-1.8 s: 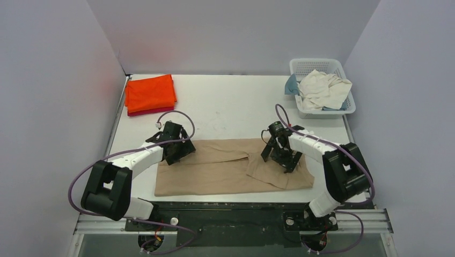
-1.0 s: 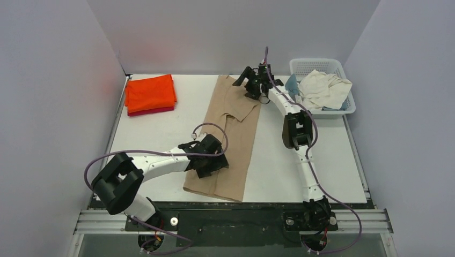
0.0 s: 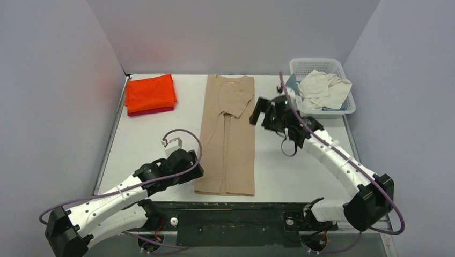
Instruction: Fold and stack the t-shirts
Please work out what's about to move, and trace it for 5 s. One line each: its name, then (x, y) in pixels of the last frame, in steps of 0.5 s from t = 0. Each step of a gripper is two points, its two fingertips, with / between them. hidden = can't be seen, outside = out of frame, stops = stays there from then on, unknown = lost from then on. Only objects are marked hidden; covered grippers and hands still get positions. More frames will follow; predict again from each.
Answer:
tan t-shirt: (227, 136) (227, 136) (227, 137) (228, 131) (228, 121) (228, 118) stops
robot's left gripper: (185, 176)/(203, 170) (194, 190)/(200, 187) (202, 191)/(202, 191) (204, 178)/(204, 178) (205, 133)/(205, 133) (208, 121)/(208, 121) (202, 122)/(213, 117) (190, 117)/(205, 110) (189, 152)/(203, 145) (196, 149)/(202, 146) (200, 151)/(201, 150)
robot's right gripper: (250, 118)/(268, 123) (245, 185)/(258, 186) (246, 193)/(246, 194) (248, 178)/(248, 178) (249, 135)/(249, 135) (249, 128)/(249, 128) (247, 122)/(252, 125) (250, 115)/(265, 123) (237, 136)/(252, 139) (233, 113)/(247, 116) (246, 142)/(259, 146)

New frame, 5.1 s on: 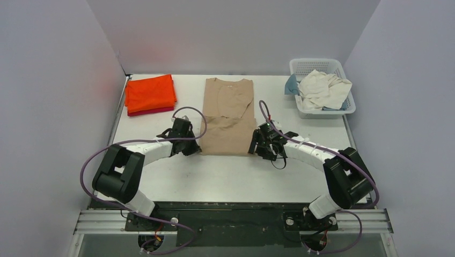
tan t-shirt: (228, 117) (227, 122) (224, 141) (223, 145) (222, 145) (221, 141) (223, 138) stops
robot's left gripper: (200, 151)/(200, 151) (200, 153)/(200, 153) (193, 174)/(193, 174) (189, 164)/(189, 164) (187, 136)/(187, 136) (190, 121)/(190, 121) (196, 112)/(196, 112) (196, 111)/(200, 109) (194, 115)/(209, 109) (194, 136)/(209, 130) (198, 144)/(213, 139)
robot's right gripper: (249, 153)/(261, 156) (250, 155)/(250, 155) (250, 180)/(250, 180) (251, 167)/(251, 167) (249, 141)/(249, 141) (248, 130)/(248, 130) (249, 120)/(249, 120) (249, 114)/(251, 117) (245, 114)/(258, 121) (237, 132)/(251, 136) (231, 136)/(242, 142)

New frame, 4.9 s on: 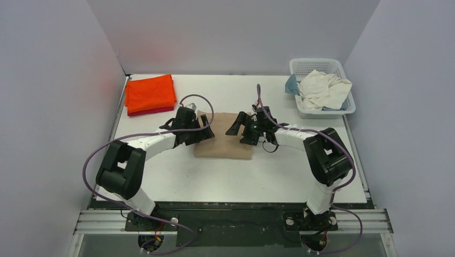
tan t-shirt: (224, 136) (226, 136) (227, 136) (227, 136) (223, 133) (207, 112) (173, 85) (161, 77) (156, 76) (150, 81) (147, 87)
robot's left gripper: (199, 140)/(214, 135) (193, 145)/(208, 139) (189, 129)/(205, 124) (198, 133)/(210, 131) (207, 129)/(207, 129) (188, 95)/(188, 95) (154, 63)/(154, 63) (152, 58)/(152, 58) (146, 56)/(146, 56) (129, 66)/(129, 66) (114, 76)/(131, 75)
robot's right gripper: (228, 134)/(240, 140) (241, 134)/(252, 140) (263, 130)/(279, 136) (284, 133)/(302, 142) (288, 139)/(308, 148) stops

